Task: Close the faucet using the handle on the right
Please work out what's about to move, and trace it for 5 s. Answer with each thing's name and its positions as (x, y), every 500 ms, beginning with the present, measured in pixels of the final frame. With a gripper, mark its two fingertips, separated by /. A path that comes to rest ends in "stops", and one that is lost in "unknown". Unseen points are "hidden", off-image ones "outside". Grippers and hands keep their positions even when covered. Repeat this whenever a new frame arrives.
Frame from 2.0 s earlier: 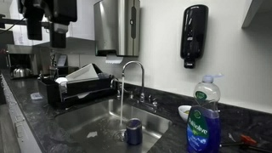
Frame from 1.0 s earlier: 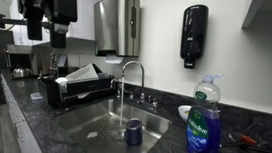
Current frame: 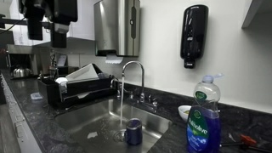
gripper: (59, 46)/(37, 39) (70, 46)/(42, 40) (90, 57)/(62, 53) (102, 71)/(78, 68) (107, 76)/(85, 72) (107, 75)/(86, 72) (109, 80)/(89, 76) (121, 87)/(103, 83) (131, 91)/(115, 89) (139, 96)/(124, 94) (144, 100)/(129, 99)

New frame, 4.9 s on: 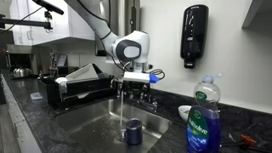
chrome faucet lever handle: (152, 101) (152, 101) (152, 101) (153, 101) (155, 101) (156, 101) (157, 101) stops
gripper: (143, 99)/(128, 98) (146, 99)/(131, 99) (148, 98)/(134, 100) (150, 99)/(135, 102) (152, 99)/(138, 102) (155, 99)/(140, 103) (157, 99)/(142, 103) (159, 99)/(144, 104) (160, 100)/(146, 105) stops

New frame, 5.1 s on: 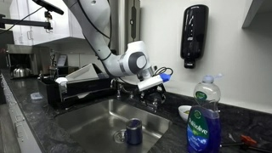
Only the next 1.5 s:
gripper: (161, 100)/(148, 105) (155, 99)/(139, 103) (135, 96)/(117, 99) (118, 84)/(98, 85)

